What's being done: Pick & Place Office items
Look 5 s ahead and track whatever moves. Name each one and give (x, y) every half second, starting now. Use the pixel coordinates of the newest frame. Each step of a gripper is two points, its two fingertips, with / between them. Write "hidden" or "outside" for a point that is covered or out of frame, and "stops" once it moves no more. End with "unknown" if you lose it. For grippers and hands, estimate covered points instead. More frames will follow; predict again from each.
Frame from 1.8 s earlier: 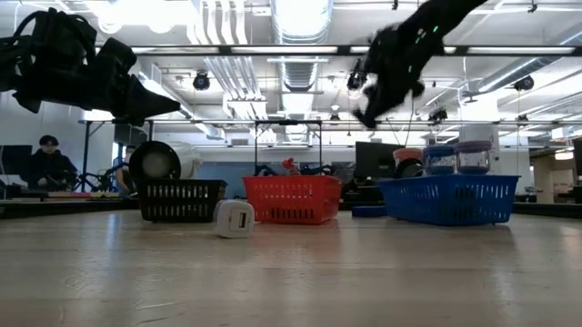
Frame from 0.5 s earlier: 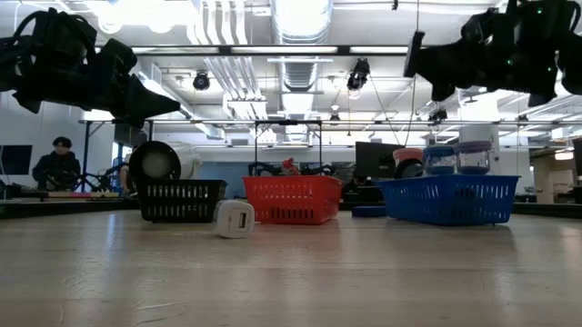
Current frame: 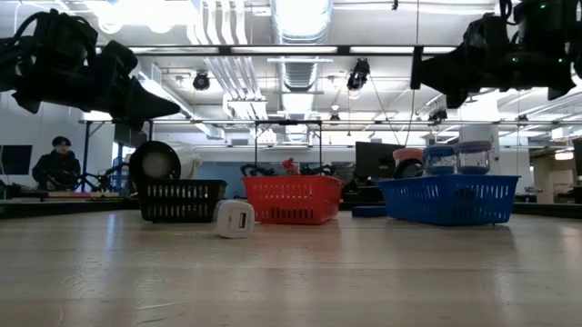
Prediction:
slim black stick-shaped item: (416, 67) (434, 72) (420, 70) (404, 67) (370, 72) (314, 110) (303, 166) (305, 190) (305, 196) hidden hidden
robot's right gripper: (414, 66)/(412, 73) (432, 70)/(429, 77) (430, 81)/(428, 87) (425, 64)/(422, 72) (369, 66)/(368, 73) (313, 112)/(313, 115) (298, 164)/(299, 165) (303, 184)/(304, 183) (303, 183)/(303, 183) (302, 181)/(303, 181) (285, 27)/(284, 38)

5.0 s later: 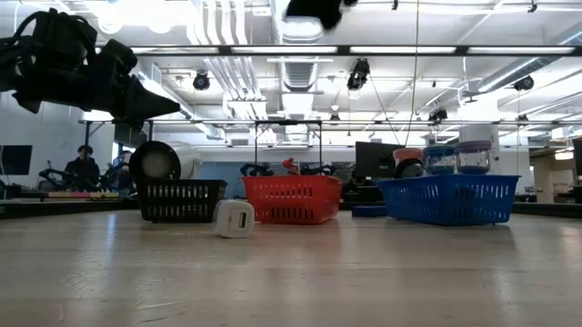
robot's left gripper: (180, 108)/(180, 107) (180, 107)/(180, 107) (180, 107)/(180, 107) (208, 58)/(208, 58) (241, 94)/(241, 94) (255, 131)/(254, 131) (242, 164)/(234, 166) (226, 184)/(212, 187) (225, 199)/(211, 202) (219, 209)/(207, 210) (222, 194)/(215, 196)
robot's right gripper: (287, 8)/(284, 20) outside (425, 24)/(425, 24) (429, 33)/(429, 33) (431, 45)/(431, 45) (449, 42)/(449, 42) (451, 53)/(451, 54) stops

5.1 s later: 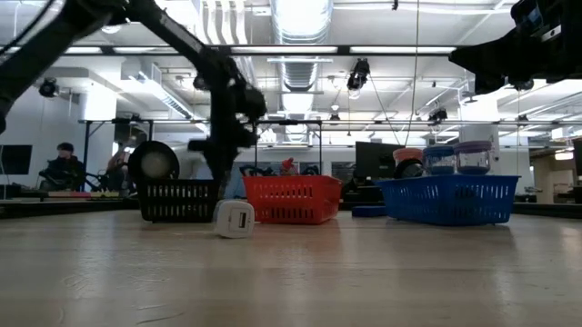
small white adapter: (221, 185) (236, 70) (195, 52) (164, 84) (156, 96) (155, 99) (157, 93) (170, 91) (189, 141) (185, 181) (181, 194)
robot's left gripper: (225, 183)/(218, 185) (239, 79)/(239, 79) (202, 52)/(201, 46) (173, 86)/(169, 79) (165, 95)/(159, 90) (164, 100)/(158, 95) (164, 100)/(158, 95) (180, 85)/(178, 78) (198, 144)/(196, 140) (192, 193)/(190, 192) (192, 196)/(189, 196)

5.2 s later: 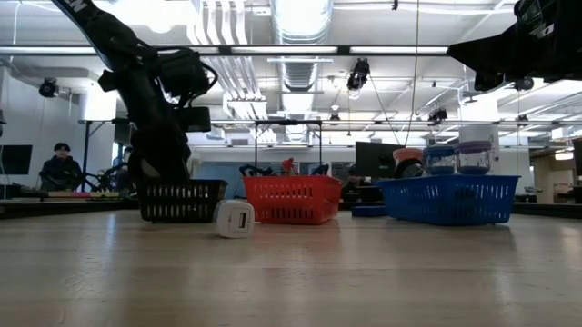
robot's left gripper: (193, 195)/(189, 195) (217, 106)/(212, 101) (185, 76)/(184, 75) (175, 104)/(175, 104) (174, 108)/(174, 108) (174, 108)/(174, 108) (174, 108)/(174, 108) (174, 108)/(174, 108) (174, 111)/(173, 110) stops
robot's right gripper: (448, 50)/(448, 50) (448, 50)/(448, 51) (447, 56)/(447, 56) (442, 70)/(442, 71) (439, 76)/(438, 77) (435, 82)/(435, 83) (416, 59)/(416, 60) (387, 88)/(386, 88) (362, 133)/(360, 136) (363, 181)/(353, 186) (370, 206)/(363, 207)

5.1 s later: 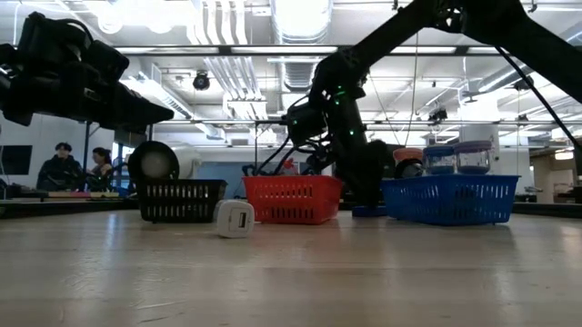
flat blue item: (370, 212) (372, 212) (375, 209) (366, 188) (373, 150) (396, 107) (418, 64) (427, 52) (428, 61) (429, 70) (406, 73)
robot's right gripper: (372, 209)/(364, 210) (369, 217)/(362, 215) (366, 214)/(362, 212) (364, 195)/(360, 194) (305, 100)/(303, 105) outside (428, 6)/(422, 18) (436, 44)/(431, 53) (436, 49)/(429, 59) (435, 51)/(429, 60) (427, 53)/(423, 62)

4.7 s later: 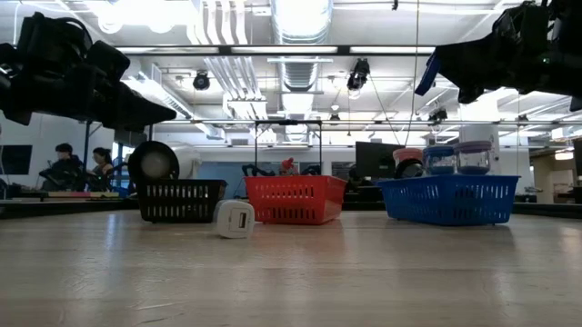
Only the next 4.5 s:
flat blue item: (429, 74) (390, 72) (356, 86) (331, 123) (305, 160) hidden hidden hidden hidden hidden
robot's right gripper: (434, 52)/(428, 61) (406, 48)/(403, 57) (336, 62)/(335, 70) (288, 99)/(288, 107) (284, 155)/(286, 160) (287, 167)/(289, 172) (306, 65)/(304, 80) outside outside (459, 31)/(459, 31)

